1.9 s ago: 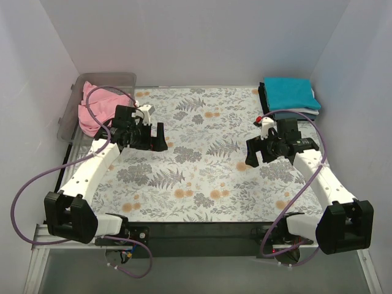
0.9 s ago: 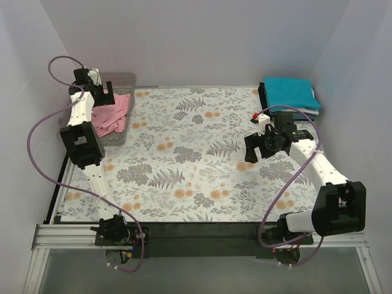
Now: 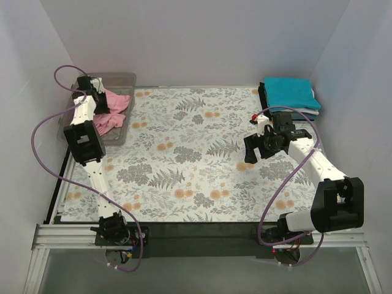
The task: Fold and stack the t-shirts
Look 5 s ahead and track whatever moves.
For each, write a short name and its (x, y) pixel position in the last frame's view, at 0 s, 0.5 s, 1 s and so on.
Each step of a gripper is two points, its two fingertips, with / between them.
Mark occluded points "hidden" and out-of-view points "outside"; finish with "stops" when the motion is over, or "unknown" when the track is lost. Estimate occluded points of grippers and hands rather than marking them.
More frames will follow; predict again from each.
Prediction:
pink t-shirt: (107, 112) (112, 62) (143, 95) (175, 130) (196, 153) (196, 153) (195, 147) (201, 122) (202, 116) (199, 132) (200, 140)
robot's left gripper: (107, 112)/(109, 112) (108, 45)/(111, 45) (172, 96)/(178, 103) (162, 146)/(171, 154) (156, 173)/(164, 183) (146, 177)/(157, 186) (154, 167)/(155, 168) (153, 107)/(154, 108) (154, 109)/(155, 110) (167, 148)/(168, 149) (158, 150)/(164, 155)
robot's right gripper: (246, 160)/(261, 153) (246, 158)/(262, 151) (255, 154)/(271, 148) (249, 156)/(263, 149) (225, 167)/(233, 158) (219, 177)/(224, 166) (228, 158)/(228, 158) (259, 92)/(259, 92) (269, 73)/(269, 73) (262, 119)/(262, 119) (260, 123)/(260, 123)

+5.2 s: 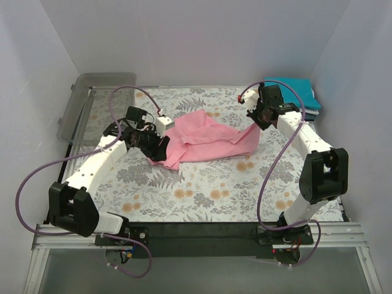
pink t-shirt: (202, 140) (199, 140) (198, 140) (198, 140) (203, 138) (207, 121) (211, 102) (213, 54) (211, 68) (207, 126) (199, 140)
robot's left gripper: (161, 153)/(167, 159) (171, 160)/(176, 167) (167, 161)/(172, 168) (167, 161)/(169, 165) (164, 151)/(165, 152) (150, 118)/(152, 119) (140, 56)/(141, 56) outside (143, 112)/(144, 113) (146, 155)/(147, 156) (143, 191)/(143, 195)
robot's right gripper: (260, 123)/(260, 123) (260, 123)/(260, 123) (260, 123)/(260, 123) (261, 123)/(261, 123) (265, 121)/(265, 121) (294, 91)/(294, 91) (284, 34)/(284, 34) outside (270, 94)/(270, 94) (264, 146)/(264, 146) (261, 191)/(261, 183)

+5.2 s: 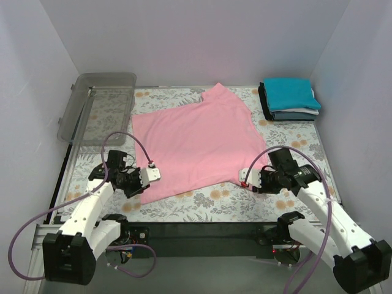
robot's left gripper: (142, 187)/(143, 192) (157, 182)/(159, 188) (150, 189)/(152, 196) (148, 188)/(151, 194) (149, 179)/(152, 184) (202, 162)/(204, 169) (227, 162)/(229, 169) (233, 166)/(235, 170) (233, 164)/(234, 165) (236, 163)/(236, 164) (231, 187)/(231, 190)
robot's right gripper: (262, 189)/(261, 183) (258, 200)/(257, 192) (259, 185)/(260, 177) (248, 159)/(248, 157) (242, 153)/(243, 149) (254, 150)/(257, 145) (242, 144)/(246, 141) (240, 147)/(243, 145) (240, 146)/(241, 146) (242, 147)/(242, 147) (254, 166)/(254, 166)

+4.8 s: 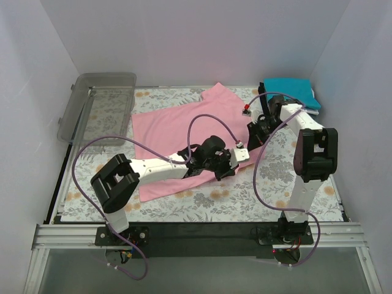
pink t-shirt: (196, 143) (198, 146) (200, 148) (200, 151) (199, 157) (198, 159) (198, 159) (199, 158) stops
robot's left gripper: (235, 174)/(235, 175) (221, 196)/(221, 203) (179, 165)/(183, 170) (153, 168)/(157, 171) (149, 177)/(153, 181) (146, 119)/(154, 122) (150, 122)/(158, 124) (150, 123)/(158, 125) (150, 119)/(158, 121) (145, 108)/(154, 111) (145, 110)/(154, 112)
robot's right gripper: (247, 150)/(247, 150) (260, 181)/(261, 180) (257, 160)/(259, 156) (258, 166)/(261, 162) (261, 178)/(265, 173) (247, 105)/(254, 100) (239, 118)/(243, 116) (241, 122)/(244, 121) (242, 122)/(248, 120) (241, 98)/(250, 95) (238, 107)/(247, 105)

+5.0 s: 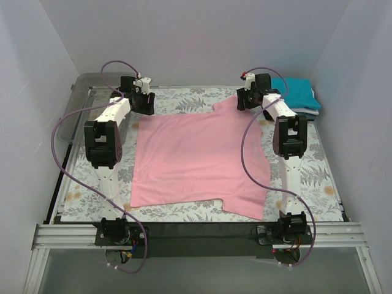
robot's left gripper: (144, 110)/(154, 113) (144, 111)/(153, 113) (144, 110)/(153, 112) (144, 108)/(148, 111) (155, 114)/(158, 118) (147, 107)/(149, 110) (147, 114)/(149, 118) (147, 116)/(148, 117) (146, 117)/(147, 118) (144, 115)/(145, 116) (142, 118)/(143, 119)
robot's right gripper: (238, 108)/(246, 105) (235, 107)/(242, 104) (239, 108)/(239, 108) (241, 108)/(241, 108) (242, 108)/(242, 108) (243, 107)/(243, 107) (243, 107)/(243, 107) (243, 107)/(243, 107) (244, 99)/(244, 99) (245, 104)/(245, 104) (248, 105)/(248, 105)

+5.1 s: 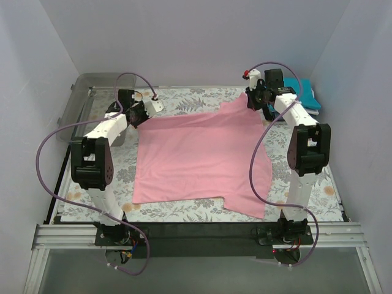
pink t-shirt: (203, 156) (203, 161) (203, 164) (203, 165) (203, 165) (203, 165) (203, 165) (203, 165) (203, 167) (203, 170) (202, 172)
robot's left gripper: (142, 118)/(142, 119) (140, 128)/(141, 129) (141, 139)/(141, 140) (142, 146)/(143, 148) (169, 127)/(172, 133) (206, 131)/(211, 133) (217, 134)/(222, 135) (221, 134)/(226, 135) (224, 135)/(224, 135) (219, 146)/(221, 147) (218, 148)/(220, 150)
robot's right gripper: (248, 106)/(248, 106) (249, 116)/(249, 116) (249, 127)/(249, 127) (249, 134)/(249, 134) (252, 131)/(256, 128) (248, 127)/(253, 126) (245, 128)/(250, 127) (244, 127)/(248, 127) (246, 126)/(246, 126) (249, 133)/(249, 133) (248, 140)/(248, 140)

